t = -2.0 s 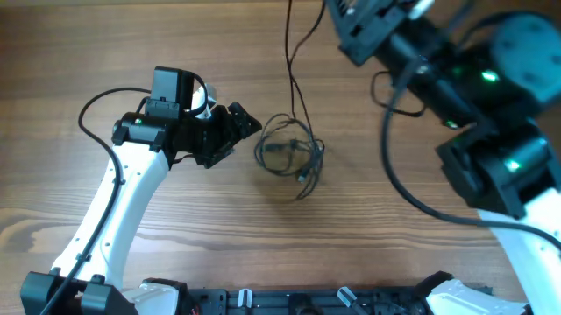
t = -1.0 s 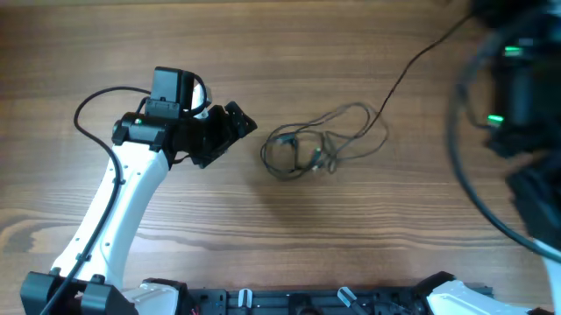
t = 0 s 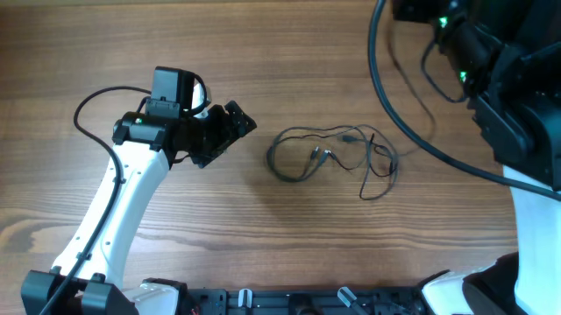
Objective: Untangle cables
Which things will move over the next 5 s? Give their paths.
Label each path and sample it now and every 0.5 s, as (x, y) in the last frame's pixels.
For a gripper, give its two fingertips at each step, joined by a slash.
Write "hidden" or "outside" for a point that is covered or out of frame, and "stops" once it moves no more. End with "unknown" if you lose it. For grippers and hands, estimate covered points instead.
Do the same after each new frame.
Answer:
thin black cable: (405, 96) (322, 109) (294, 109) (289, 112) (288, 114) (288, 115) (287, 114) (283, 109) (279, 103) (265, 94) (243, 86)
thin black USB cable: (365, 163) (365, 163) (361, 164) (361, 164) (361, 164) (361, 164) (360, 164) (354, 162) (348, 160) (342, 160) (329, 161)
robot's left gripper: (225, 147)/(254, 125) (235, 138)/(261, 117) (261, 119)/(276, 103) (264, 107)/(282, 104) (274, 100)/(293, 107) (286, 97)/(301, 104) (296, 108)/(296, 108) (289, 75)/(289, 75) outside outside outside
robot's right gripper: outside (326, 12)/(326, 12) (295, 38)/(296, 38) (286, 39)/(286, 39) (278, 41)/(279, 41) (275, 42)/(275, 43) (285, 34)/(291, 38) (361, 42)/(402, 72) (378, 54)/(425, 74) (346, 80)/(387, 89) (321, 88)/(358, 90)

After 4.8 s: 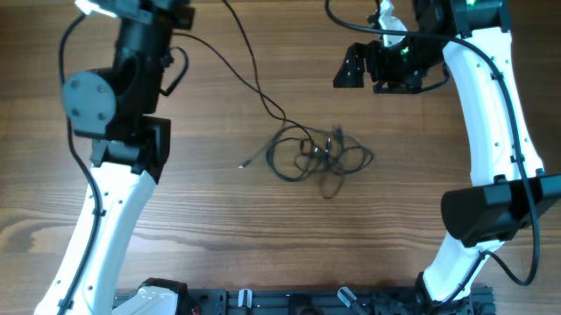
thin black cable: (252, 88) (228, 84) (199, 79) (156, 75) (145, 77) (168, 86) (160, 81) (223, 51) (197, 63) (133, 81) (127, 86)
thick black USB cable: (303, 155) (295, 153) (287, 152) stops
thin black USB cable: (338, 160) (314, 163) (293, 166) (280, 169) stops
robot's left gripper: outside outside outside outside outside outside outside outside outside (9, 37)/(19, 23) (17, 67)/(48, 40)
robot's right gripper: (333, 85)/(371, 89) (304, 94)/(341, 92) (281, 122)/(322, 115) (262, 151)/(298, 143) (259, 156)/(295, 152) (298, 126)/(342, 118) (314, 146)/(360, 141) (315, 147)/(361, 142) (317, 151)/(363, 147) (315, 147)/(362, 145) (312, 143)/(358, 142)

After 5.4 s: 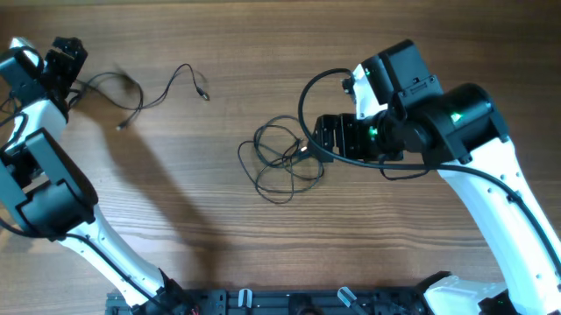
thin black cable: (123, 91) (121, 91) (117, 91) (114, 91) (111, 87) (97, 72) stops
robot's left gripper: (65, 70)/(79, 40) (63, 79)/(73, 43) (26, 123)/(47, 90) (35, 127)/(53, 100) (31, 88)/(31, 88) outside/(12, 21) (48, 105)/(66, 73) (64, 95)/(97, 78) (87, 100)/(116, 89) (78, 84)/(111, 75) (89, 89)/(122, 84)

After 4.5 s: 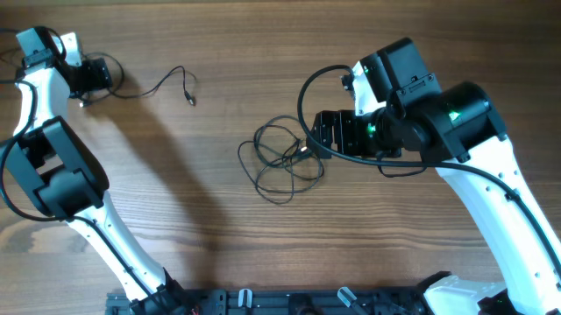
thin black cable: (95, 72) (95, 72) (95, 72) (96, 70) (98, 68) (96, 66) (96, 66) (95, 63) (95, 60) (98, 58) (100, 58)
robot's left gripper: (78, 84)/(111, 75) (89, 89)/(122, 84) (104, 88)/(115, 86) (124, 82)/(124, 82) (141, 50)/(145, 42) (193, 82)/(214, 70) (180, 73)/(191, 68) (177, 48)/(177, 48) (164, 32)/(185, 19) (158, 40)/(190, 18) (211, 122)/(247, 99)

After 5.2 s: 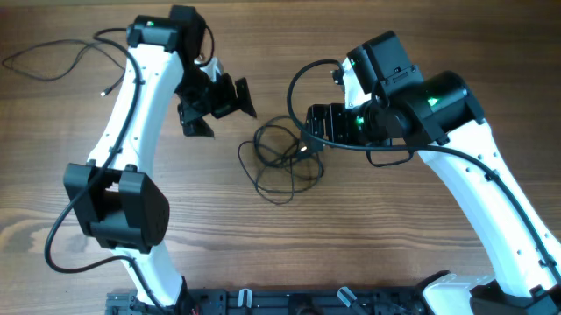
thick black USB cable: (284, 151) (284, 151) (284, 151) (284, 151) (284, 151) (282, 148) (273, 136) (247, 138) (228, 139) stops
thin black USB cable: (280, 169) (280, 169) (280, 169) (280, 169) (280, 169) (279, 158) (267, 127) (242, 123) (225, 124) (228, 130) (229, 127)
robot's left gripper: (214, 134)/(255, 116) (193, 141)/(240, 124) (190, 154)/(236, 138) (220, 166)/(250, 148) (249, 169)/(254, 167) (268, 147)/(269, 147) (263, 93)/(263, 93) (232, 63)/(232, 63) (199, 69)/(199, 69) (203, 70)/(203, 69) (213, 72)/(213, 72)
robot's right gripper: (304, 136)/(349, 136) (304, 136)/(351, 137) (303, 133)/(349, 135) (302, 128)/(347, 131) (301, 127)/(347, 131) (305, 129)/(351, 133) (292, 132)/(335, 136) (285, 134)/(327, 134) (260, 131)/(294, 129) (251, 123)/(277, 111) (237, 131)/(265, 114)

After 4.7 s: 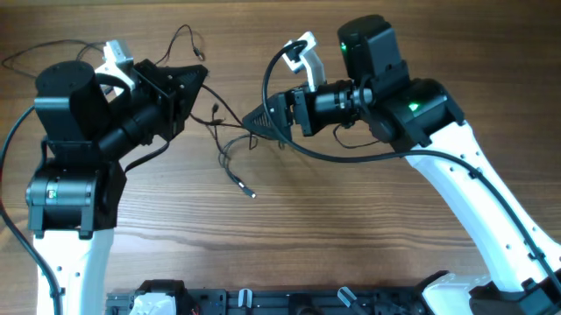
thick black USB cable: (230, 138) (229, 133) (228, 128) (226, 125) (224, 123) (227, 127) (229, 129) (203, 92) (176, 74) (185, 115) (210, 163)
thin black USB cable: (231, 131) (228, 124) (224, 117) (223, 120) (221, 123) (249, 135) (277, 147) (305, 145) (329, 144) stops
robot's left gripper: (205, 70)/(205, 70) (207, 69)/(207, 69) (178, 60)/(178, 60) (174, 47)/(174, 46) (174, 47)/(174, 47) (177, 61)/(177, 61) (153, 103)/(153, 103) (89, 38)/(88, 38) (14, 3)/(14, 3) (76, 70)/(67, 61) (124, 124)/(130, 96)
robot's right gripper: (245, 123)/(272, 110) (239, 127)/(268, 115) (262, 108)/(297, 124) (218, 94)/(253, 114) (207, 72)/(232, 95) (257, 112)/(257, 113) (347, 135)/(347, 136) (407, 138)/(408, 138) (414, 128)/(419, 134) (383, 105)/(417, 133) (313, 111)/(353, 120)

